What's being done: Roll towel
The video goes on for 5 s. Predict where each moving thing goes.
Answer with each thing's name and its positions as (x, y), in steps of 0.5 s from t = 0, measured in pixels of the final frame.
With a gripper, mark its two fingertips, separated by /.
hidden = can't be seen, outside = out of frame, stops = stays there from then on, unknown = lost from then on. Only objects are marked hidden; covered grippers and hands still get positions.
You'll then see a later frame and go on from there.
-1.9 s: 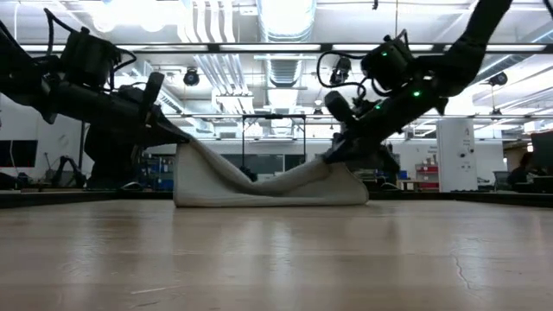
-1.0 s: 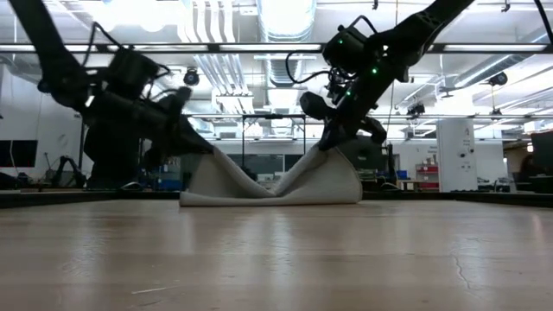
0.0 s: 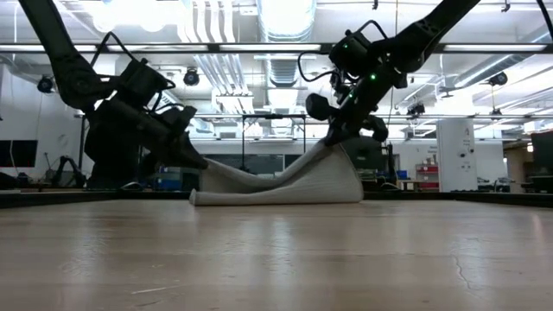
beige waffle towel: (283, 183) (286, 184) (288, 184) (290, 185) (290, 185) (290, 185) (291, 179) (293, 173) (297, 174) (301, 175) (299, 182)
robot's left gripper: (205, 166)/(205, 166) (203, 168)/(203, 168) (199, 172)/(199, 172) (195, 177)/(198, 174) (197, 178)/(203, 171) (203, 174)/(209, 167) (201, 175)/(206, 170) (201, 175)/(206, 170) (204, 173)/(209, 167) (205, 171)/(210, 165) (208, 167)/(213, 160)
robot's right gripper: (327, 144)/(327, 144) (333, 146)/(333, 146) (327, 145)/(328, 145) (326, 145)/(327, 145) (326, 145)/(327, 145) (326, 145)/(326, 145) (318, 136)/(318, 136) (346, 113)/(346, 113) (341, 124)/(341, 124) (338, 116)/(339, 116) (330, 105)/(335, 107)

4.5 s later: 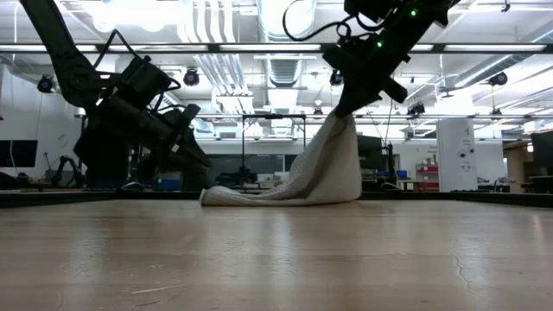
beige waffle towel: (301, 175) (299, 182) (298, 190) stops
robot's left gripper: (205, 171)/(210, 165) (208, 167)/(213, 160) (220, 154)/(224, 146) (203, 178)/(207, 172) (202, 179)/(204, 178) (201, 191)/(200, 192) (208, 183)/(207, 182) (205, 180)/(203, 180) (204, 182)/(202, 182) (206, 193)/(204, 192) (220, 188)/(219, 188)
robot's right gripper: (338, 116)/(339, 116) (330, 105)/(335, 107) (325, 97)/(335, 100) (323, 93)/(332, 97) (325, 97)/(333, 100) (322, 92)/(329, 95) (321, 91)/(328, 94) (320, 90)/(327, 93) (315, 84)/(322, 88) stops

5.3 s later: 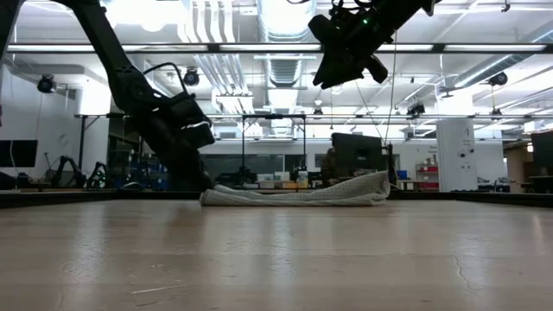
beige waffle towel: (297, 194) (297, 194) (297, 194) (294, 191) (290, 189) stops
robot's left gripper: (212, 194)/(210, 193) (215, 192)/(213, 191) (216, 191)/(215, 190) (216, 189)/(216, 189) (220, 172)/(220, 172) (222, 155)/(222, 155) stops
robot's right gripper: (315, 84)/(321, 87) (315, 84)/(321, 87) (315, 84)/(321, 87) (315, 84)/(322, 87) (331, 100)/(336, 101) (354, 116)/(358, 116) (369, 138)/(372, 136) (368, 151)/(370, 149) (368, 152)/(370, 150) (369, 153)/(370, 152) (370, 170)/(369, 168)

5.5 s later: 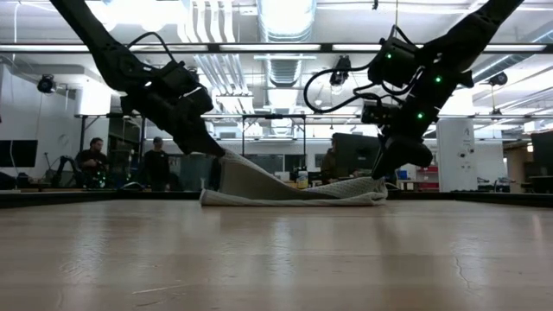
beige waffle towel: (287, 187) (287, 186) (287, 186) (286, 186) (281, 186) (266, 186) (266, 186) (267, 186) (268, 184) (270, 182) (270, 177)
robot's left gripper: (222, 154)/(222, 154) (223, 150)/(223, 150) (223, 150)/(223, 150) (223, 150)/(223, 150) (223, 150)/(223, 150) (223, 150)/(223, 150) (223, 150)/(223, 150) (223, 150)/(223, 150) (228, 147)/(228, 147) (233, 143)/(233, 143) (210, 132)/(210, 132)
robot's right gripper: (374, 178)/(373, 176) (382, 186)/(382, 184) (378, 185)/(378, 183) (373, 184)/(373, 182) (370, 208)/(369, 206) (350, 197)/(350, 196) (350, 195)/(350, 195) (357, 175)/(357, 175) (350, 168)/(350, 168) (344, 166)/(344, 166) (359, 141)/(359, 141)

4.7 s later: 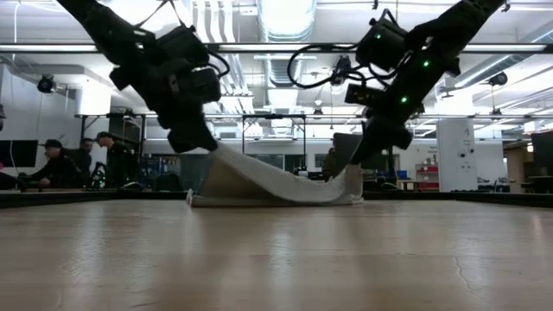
beige waffle towel: (270, 181) (270, 175) (269, 178) (268, 182) (266, 180) (262, 176) (259, 171) (256, 174) (248, 183) (244, 187) (244, 187)
robot's left gripper: (215, 148)/(215, 148) (207, 126)/(207, 126) (168, 118)/(168, 118) (113, 106)/(113, 106) (153, 119)/(153, 119) (163, 117)/(163, 117) (178, 119)/(178, 119) (163, 133)/(163, 133) stops
robot's right gripper: (352, 163)/(352, 163) (364, 134)/(364, 134) (383, 135)/(383, 135) (423, 118)/(423, 118) (380, 100)/(380, 100) (358, 113)/(358, 113) (350, 118)/(350, 118) (345, 117)/(345, 117) (338, 144)/(338, 144) (319, 134)/(319, 134) (313, 117)/(313, 117)

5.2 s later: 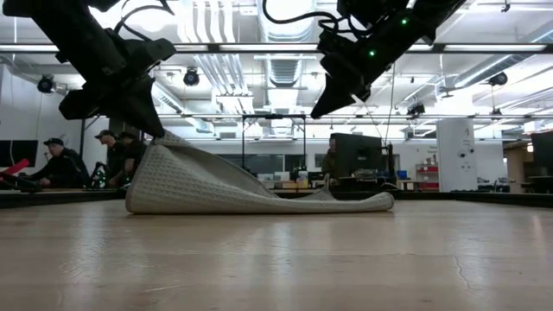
robot's left gripper: (160, 135)/(161, 134) (161, 134)/(161, 134) (162, 134)/(162, 133) (162, 133)/(163, 133) (164, 131)/(165, 131) (167, 128)/(167, 128) (166, 137)/(166, 137) (168, 145)/(168, 145) (172, 159)/(172, 159) (168, 177)/(168, 177) (164, 180)/(165, 179)
robot's right gripper: (313, 116)/(313, 116) (315, 119)/(316, 120) (321, 127)/(326, 128) (331, 138)/(333, 137) (334, 144)/(337, 145) (341, 150)/(344, 149) (342, 150)/(344, 149) (337, 146)/(339, 146) (332, 142)/(333, 142) (329, 140)/(331, 140) (327, 138)/(328, 138)

